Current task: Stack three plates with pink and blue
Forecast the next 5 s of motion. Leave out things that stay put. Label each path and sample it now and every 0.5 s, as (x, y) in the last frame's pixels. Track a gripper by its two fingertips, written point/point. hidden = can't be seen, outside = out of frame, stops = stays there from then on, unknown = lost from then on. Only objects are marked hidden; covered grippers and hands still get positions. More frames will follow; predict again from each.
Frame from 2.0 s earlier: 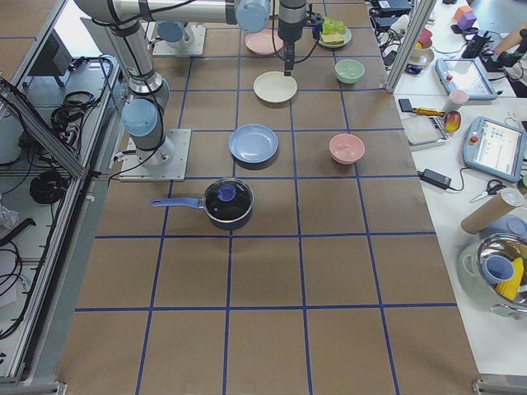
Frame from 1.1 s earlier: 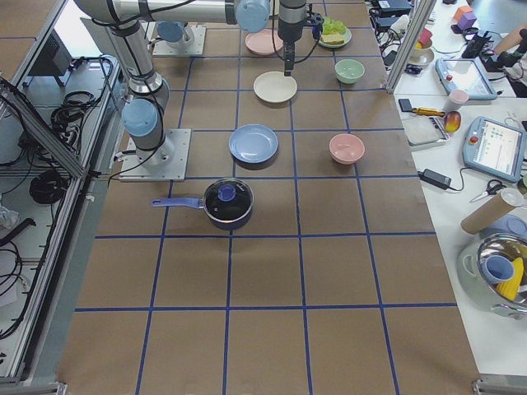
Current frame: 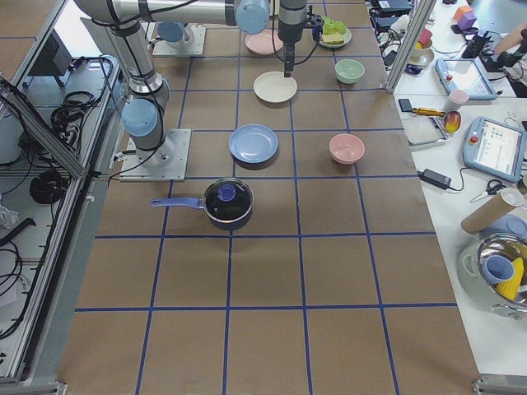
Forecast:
robot's left gripper: outside (283, 2)/(283, 11) (276, 17)/(276, 26) (271, 25)/(271, 34) (268, 33)/(268, 43) (266, 38)/(267, 46) (267, 41)/(268, 49) (268, 46)/(269, 52) (268, 49)/(269, 54) stops
robot's right gripper: (287, 58)/(287, 76) (286, 59)/(287, 76) (285, 62)/(285, 80) (278, 93)/(278, 111) (265, 130)/(265, 149) (256, 144)/(256, 164) (254, 148)/(253, 167) (252, 152)/(251, 171) (253, 155)/(251, 175) (254, 155)/(252, 172) (254, 158)/(253, 169)

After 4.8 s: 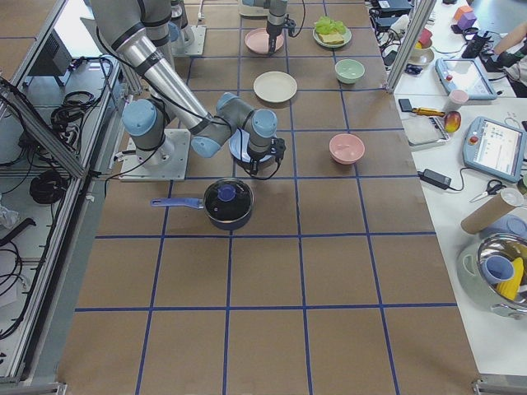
blue plate: (254, 143) (254, 143) (255, 141) (258, 137) (262, 133) (264, 130) stops
pink plate: (264, 41) (268, 40) (271, 39) (276, 39) (280, 40) (283, 44) (283, 58) (280, 69) (278, 76) (275, 82) (275, 84)
robot's left gripper: (270, 50)/(270, 54) (270, 51)/(270, 52) (272, 45)/(272, 46) (276, 39)/(276, 40) (278, 43)/(278, 43) (279, 53)/(279, 53) (279, 68)/(279, 68) (278, 83)/(278, 84) (275, 92)/(275, 93) (273, 95)/(273, 96) (274, 96)/(274, 98)
robot's right gripper: (254, 156)/(252, 172) (254, 161)/(253, 166) (253, 158)/(253, 160) (261, 153)/(261, 154) (265, 148)/(265, 149) stops

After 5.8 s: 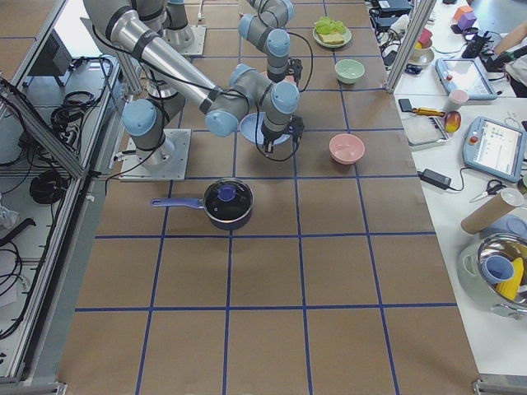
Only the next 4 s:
blue plate: (265, 128) (269, 114) (273, 100) (274, 93) (275, 88) stops
robot's left gripper: (277, 77)/(277, 95) (289, 52)/(288, 70) (298, 22)/(296, 39) (304, 3)/(302, 18) outside/(305, 5) outside outside outside outside
robot's right gripper: (266, 145)/(266, 146) (266, 136)/(266, 137) (270, 115)/(269, 116) (269, 98)/(268, 99) (270, 93)/(270, 94) (279, 83)/(277, 93) (297, 69)/(296, 86) (298, 55)/(300, 72) (293, 50)/(296, 66)

